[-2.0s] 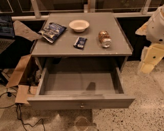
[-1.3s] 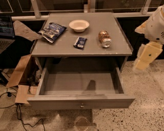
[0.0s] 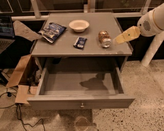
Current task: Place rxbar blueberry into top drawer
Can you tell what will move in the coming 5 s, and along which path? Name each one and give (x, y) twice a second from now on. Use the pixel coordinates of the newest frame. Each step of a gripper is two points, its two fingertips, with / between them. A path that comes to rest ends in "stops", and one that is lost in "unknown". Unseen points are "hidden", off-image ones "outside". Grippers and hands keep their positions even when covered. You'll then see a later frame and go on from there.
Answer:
robot gripper: (114, 42)/(141, 27) (110, 39)/(141, 30) (99, 34)/(130, 32) (89, 30)/(120, 32) (86, 29)/(116, 32) (81, 29)/(111, 33) (72, 32)/(102, 36) (66, 33)/(96, 36) (64, 32)/(94, 36) (64, 32)/(93, 35) (64, 32)/(93, 34)

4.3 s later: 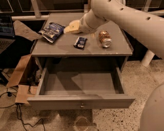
robot gripper: (65, 31)/(93, 36) (64, 32)/(93, 35) (64, 33)/(93, 34) (64, 34)/(94, 34) (65, 35)/(94, 36) (65, 36)/(93, 38) (65, 38)/(93, 40) (63, 40)/(92, 41) (66, 41)/(89, 41) (70, 42)/(87, 42) (75, 42)/(84, 42)

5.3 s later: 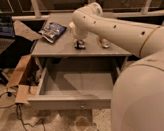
small dark blue rxbar blueberry: (80, 43) (80, 43) (81, 42) (82, 42) (84, 43) (86, 45) (90, 48) (93, 52) (93, 54) (92, 58) (91, 66)
robot gripper: (75, 42)/(84, 42) (75, 42)/(84, 42) (76, 41)/(84, 41) (77, 39)/(85, 39) (79, 39)/(86, 39) (81, 41)/(88, 40) (85, 44)/(90, 42) (88, 47)/(92, 46) (88, 49)/(92, 48) (87, 53)/(91, 51) (85, 61)/(90, 59)

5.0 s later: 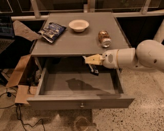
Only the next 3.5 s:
small dark blue rxbar blueberry: (91, 66) (91, 71) (91, 72) (90, 74) (91, 77) (93, 79) (91, 79) (90, 79)
robot gripper: (85, 61)/(90, 59) (86, 66)/(91, 65) (85, 69)/(91, 68) (84, 70)/(91, 70) (86, 73)/(92, 72) (87, 75)/(94, 75) (86, 76)/(95, 75) (85, 76)/(96, 74)

